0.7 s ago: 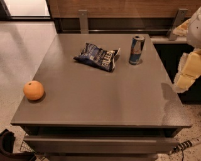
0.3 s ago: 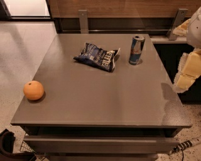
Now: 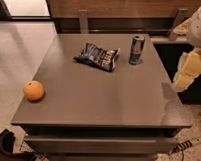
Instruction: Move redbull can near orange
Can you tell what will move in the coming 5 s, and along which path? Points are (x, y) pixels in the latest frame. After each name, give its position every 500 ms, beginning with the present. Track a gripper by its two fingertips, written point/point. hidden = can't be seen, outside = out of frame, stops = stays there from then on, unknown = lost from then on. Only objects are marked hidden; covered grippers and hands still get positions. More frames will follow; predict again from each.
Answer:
robot gripper: (177, 90)/(174, 31) (172, 86)/(179, 32) (163, 82)/(177, 34) (153, 77)/(172, 36) (142, 71)/(167, 37) (137, 68)/(165, 38) (133, 65)/(158, 39) (128, 63)/(152, 40) (125, 60)/(148, 40) (125, 55)/(141, 41) (126, 51)/(136, 42)

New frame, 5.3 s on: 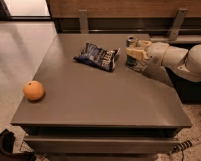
Red Bull can: (132, 51) (132, 50) (133, 47) (119, 51) (106, 55) (90, 62) (68, 74) (66, 76) (58, 80) (56, 84) (55, 87)
robot gripper: (126, 50)/(134, 43) (125, 50)/(134, 42) (126, 48)/(135, 40) (111, 52)/(121, 43) (97, 56)/(107, 46) (80, 63)/(90, 51) (58, 78)/(67, 62) (57, 80)/(65, 64) (49, 84)/(57, 70) (46, 88)/(54, 73) (45, 90)/(52, 75)

